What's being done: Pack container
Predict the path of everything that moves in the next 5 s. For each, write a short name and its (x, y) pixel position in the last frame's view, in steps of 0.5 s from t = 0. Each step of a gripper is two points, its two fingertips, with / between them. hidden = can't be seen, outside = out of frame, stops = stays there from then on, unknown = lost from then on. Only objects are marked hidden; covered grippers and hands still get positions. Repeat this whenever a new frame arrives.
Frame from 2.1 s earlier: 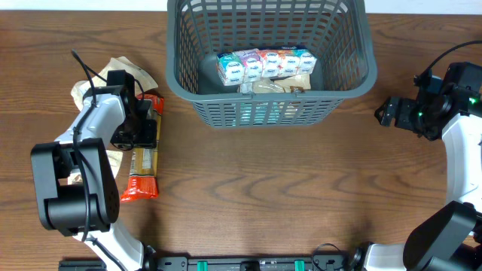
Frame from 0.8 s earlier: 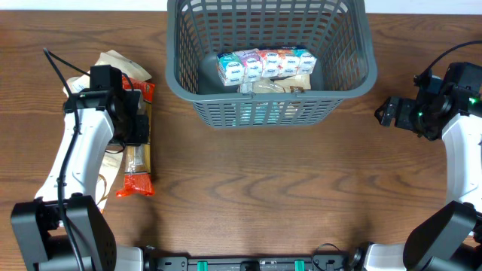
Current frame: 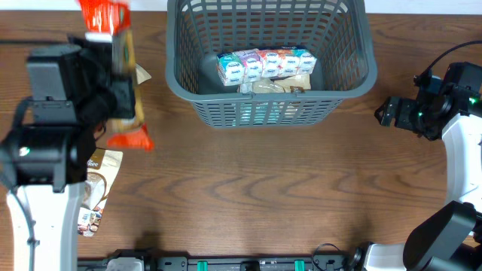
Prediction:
orange spaghetti packet: (119, 72) (203, 42) (261, 51) (259, 73) (258, 84) stops
left gripper: (133, 98)/(110, 98) (204, 66)/(186, 57) (255, 68)/(243, 52) (257, 82)/(248, 66) (221, 80)/(202, 61) (147, 63)/(105, 38) (133, 65)/(94, 45) (119, 66)/(83, 52) (110, 75)/(78, 63) (108, 83)/(82, 72) (110, 86)/(94, 79)

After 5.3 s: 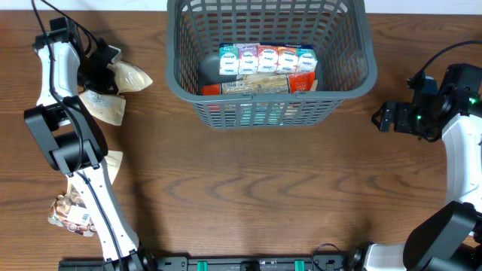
plain beige pouch: (112, 88) (113, 77) (114, 66) (123, 34) (277, 36) (272, 57) (267, 75) stops
left gripper: (111, 88)/(100, 82) (111, 77)/(100, 72) (111, 66)/(100, 61) (111, 47)/(101, 36) (244, 57)/(240, 42) (256, 71)/(248, 55) (263, 75)/(251, 55) (172, 72)/(135, 50) (91, 98)/(39, 92) (94, 146)/(47, 150) (104, 168)/(64, 169)
right gripper: (372, 118)/(383, 130) (371, 122)/(381, 134) (369, 126)/(380, 137) (368, 128)/(380, 138) (368, 128)/(380, 138) (369, 127)/(380, 137) stops

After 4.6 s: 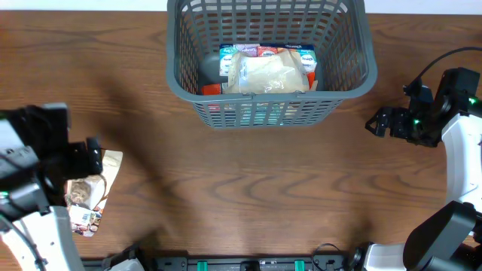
mushroom bag with brown label: (84, 190) (84, 190) (84, 190) (84, 190) (86, 185) (88, 182) (90, 175) (92, 125) (134, 37) (243, 27) (262, 61)
left gripper: (98, 154)/(53, 158) (105, 170)/(65, 171) (103, 182)/(71, 181) (100, 181)/(69, 181) (97, 178)/(77, 179) (94, 176)/(82, 177) (95, 168)/(83, 169) (96, 123)/(84, 122) (133, 52)/(120, 46) (234, 42)/(226, 30) (257, 76)/(250, 63)

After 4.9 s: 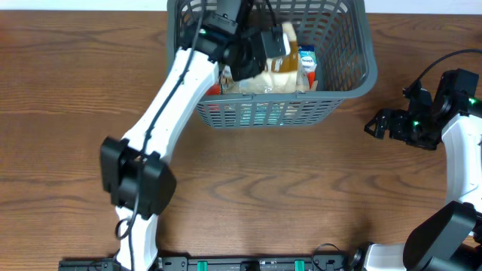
mushroom bag with brown label: (262, 57) (260, 83) stops
left gripper: (256, 74)/(250, 62) (261, 88)/(247, 69) (241, 53)/(223, 27) (125, 37)/(75, 33) (128, 83)/(71, 84) (144, 114)/(87, 116) (146, 118)/(89, 119) stops
right gripper: (364, 128)/(378, 138) (364, 123)/(377, 133) (398, 74)/(408, 90) (410, 46)/(419, 70) (391, 87)/(395, 115) (358, 126)/(363, 155) (345, 137)/(351, 166) (345, 138)/(351, 167) (341, 144)/(353, 171) (328, 152)/(365, 156) (325, 155)/(376, 146)

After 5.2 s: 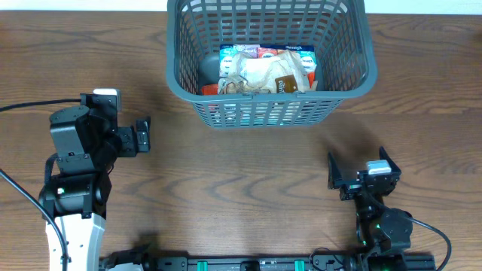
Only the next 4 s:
left gripper: (148, 118)/(92, 120) (148, 118)/(92, 120) (148, 118)/(92, 120) (148, 124)/(92, 124) (159, 141)/(104, 136) (163, 145)/(111, 143) (156, 148)/(106, 152) (156, 148)/(107, 152) (161, 150)/(112, 151)

